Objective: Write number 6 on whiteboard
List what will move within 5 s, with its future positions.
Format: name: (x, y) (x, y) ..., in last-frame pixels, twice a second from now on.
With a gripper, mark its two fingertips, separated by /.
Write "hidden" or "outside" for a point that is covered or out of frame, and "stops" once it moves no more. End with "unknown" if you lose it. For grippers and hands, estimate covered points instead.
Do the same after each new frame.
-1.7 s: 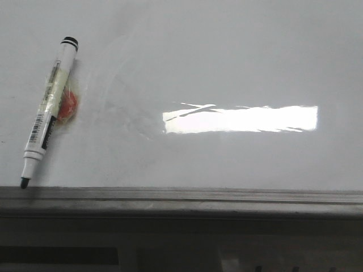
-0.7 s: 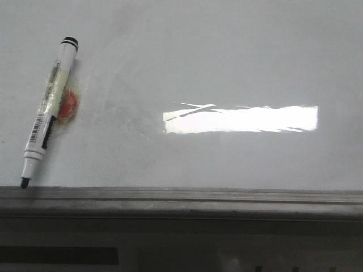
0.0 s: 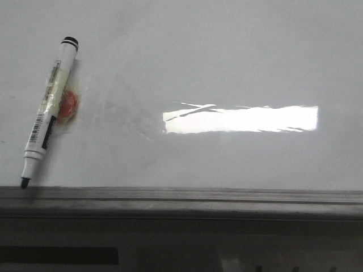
white marker with taped red magnet: (49, 110) (49, 110) (49, 110) (49, 110) (49, 110) (49, 110) (49, 110) (52, 110) (59, 111) (100, 79) (131, 52)
left gripper: outside outside outside outside outside outside outside (65, 128)/(46, 115) (68, 128)/(53, 115) (101, 106)/(85, 85) (141, 74)/(121, 45)
right gripper: outside outside outside outside outside outside outside outside outside (299, 20)/(330, 24) (178, 10)/(229, 23)

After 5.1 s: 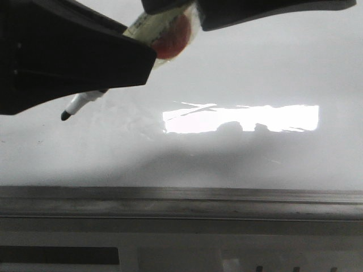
white marker with taped red magnet: (136, 48) (135, 46) (138, 35) (154, 13) (140, 64) (115, 59) (89, 54) (60, 56) (27, 68) (19, 77) (24, 79)
left gripper: (149, 69)/(128, 37) (152, 71)/(129, 35) (154, 74)/(129, 33) outside outside outside outside (85, 90)/(54, 54) (45, 99)/(22, 79) (30, 105)/(10, 92) outside
right gripper: (147, 8)/(204, 23) (148, 5)/(185, 17) (149, 3)/(169, 12) outside (142, 31)/(154, 41) (117, 21)/(131, 30) (91, 11)/(108, 19) (76, 8)/(110, 16) (76, 14)/(149, 24) (76, 16)/(164, 27) outside

